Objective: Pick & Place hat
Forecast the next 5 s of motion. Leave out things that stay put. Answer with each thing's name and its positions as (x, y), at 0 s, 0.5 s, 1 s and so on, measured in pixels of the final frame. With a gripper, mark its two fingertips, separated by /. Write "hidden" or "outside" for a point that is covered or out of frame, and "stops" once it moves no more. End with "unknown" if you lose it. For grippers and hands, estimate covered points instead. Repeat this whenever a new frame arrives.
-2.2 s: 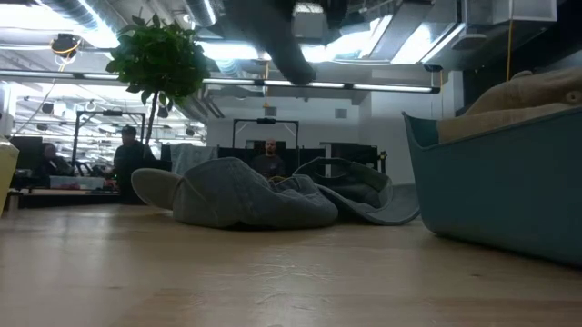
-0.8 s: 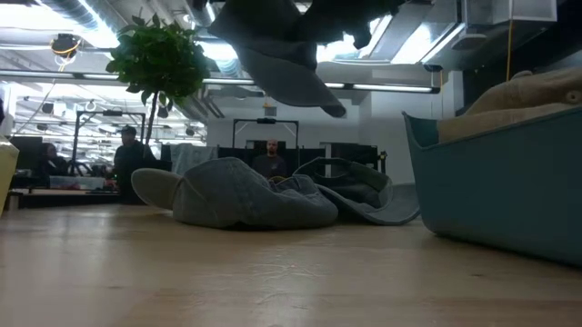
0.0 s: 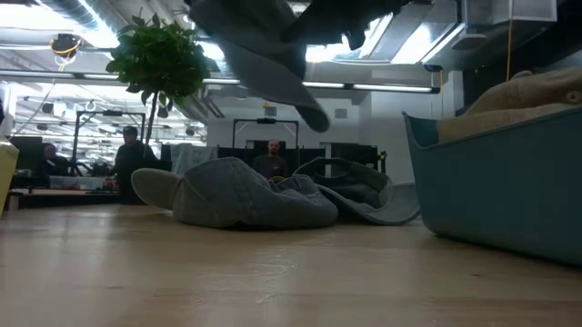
gray baseball cap: (257, 50) (198, 48) (114, 40) (68, 51) (33, 67) (5, 80) hidden hidden hidden hidden hidden
robot's right gripper: (283, 38)/(287, 41) (276, 16)/(282, 35) outside/(319, 21) (322, 12)/(325, 32) (322, 13)/(325, 33) (319, 6)/(322, 28) outside/(319, 20) outside/(318, 18) outside/(316, 14) outside/(316, 14) outside/(317, 17)

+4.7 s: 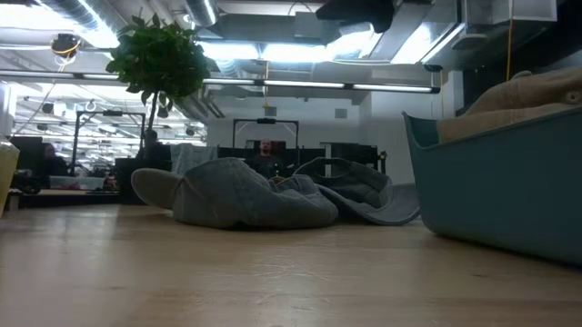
gray baseball cap: (236, 194) (236, 194) (236, 194) (236, 194) (236, 194) (240, 193) (229, 190) (197, 102) (180, 82) (208, 55) (233, 30)
robot's left gripper: outside outside (138, 2)/outside (184, 48)/(164, 36) (180, 144)/(162, 148) (192, 176)/(177, 186) (176, 185)/(175, 186) (178, 92)/(178, 92) (158, 36)/(157, 35) outside outside
robot's right gripper: outside/(317, 16) outside/(318, 18) (320, 13)/(324, 32) (329, 29)/(333, 46) (334, 33)/(336, 51) (336, 37)/(338, 54) (337, 39)/(340, 56) (336, 48)/(345, 61) (333, 42)/(340, 56) outside/(305, 9) (294, 15)/(306, 28)

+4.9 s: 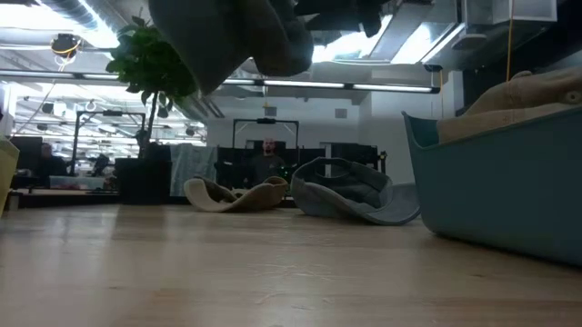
gray baseball cap: (231, 33) (243, 19) (256, 14) (262, 13) (256, 25) (249, 38) (329, 43) (273, 60) (296, 77) (305, 75) (295, 66)
robot's right gripper: (295, 14)/(307, 27) (290, 11)/(301, 25) outside outside outside outside outside outside outside outside outside

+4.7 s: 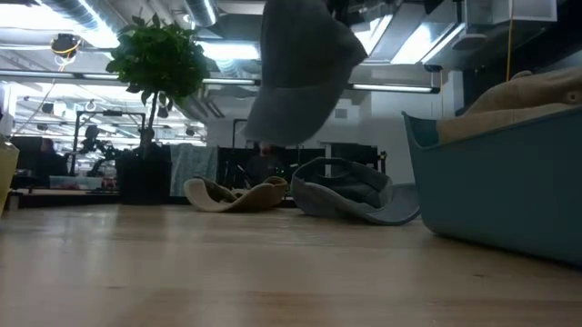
gray baseball cap: (302, 73) (291, 61) (280, 50) (245, 35) (107, 22) hidden hidden hidden (26, 124) (99, 122) (200, 134)
translucent yellow bin: (5, 174) (5, 174) (5, 174) (5, 174) (5, 174) (5, 174) (5, 174) (9, 175) (28, 178) (95, 187) (153, 188)
robot's left gripper: outside outside/(296, 4) (288, 5)/(288, 5) outside outside outside outside outside outside (129, 182)/(129, 182) (200, 131)/(200, 131)

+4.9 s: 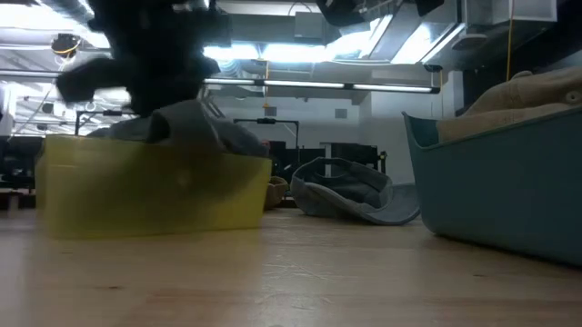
gray baseball cap: (141, 176) (141, 176) (141, 176) (141, 176) (139, 176) (107, 176) (96, 176) stops
gray baseball cap: (202, 144) (194, 96) (186, 48) (173, 15) (153, 4) (159, 4) (155, 2) hidden (77, 15) (91, 44) (129, 87)
translucent yellow bin: (153, 188) (153, 188) (153, 188) (153, 188) (150, 188) (111, 188) (93, 186) stops
robot's left gripper: (197, 155)/(197, 155) (183, 18)/(183, 18) outside outside outside outside outside outside outside outside (122, 42)/(122, 42)
robot's right gripper: outside outside/(301, 4) (312, 92)/(306, 106) (304, 145)/(296, 147) (287, 156)/(287, 156) (245, 160)/(245, 160) outside outside (256, 19)/(254, 22) (249, 48)/(248, 50) (251, 57)/(250, 59)

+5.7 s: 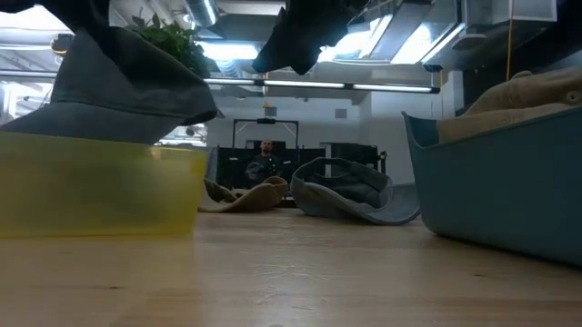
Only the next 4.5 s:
gray baseball cap: (111, 98) (135, 120) (135, 120) (135, 120) (135, 120) (135, 121) (130, 104) (125, 87) (117, 85) (111, 97)
robot's left gripper: (108, 61)/(109, 60) (91, 43)/(110, 31) (105, 28)/(98, 13) (111, 26)/(90, 18) (111, 26)/(92, 19) (112, 26)/(92, 18) (111, 26)/(92, 18) (116, 25)/(95, 21) (131, 16)/(113, 15) outside
robot's right gripper: (259, 66)/(258, 68) (261, 68)/(260, 70) (227, 0)/(228, 2) outside (158, 25)/(185, 55) (132, 64)/(161, 87) (146, 81)/(148, 82) (164, 11)/(164, 11) outside outside

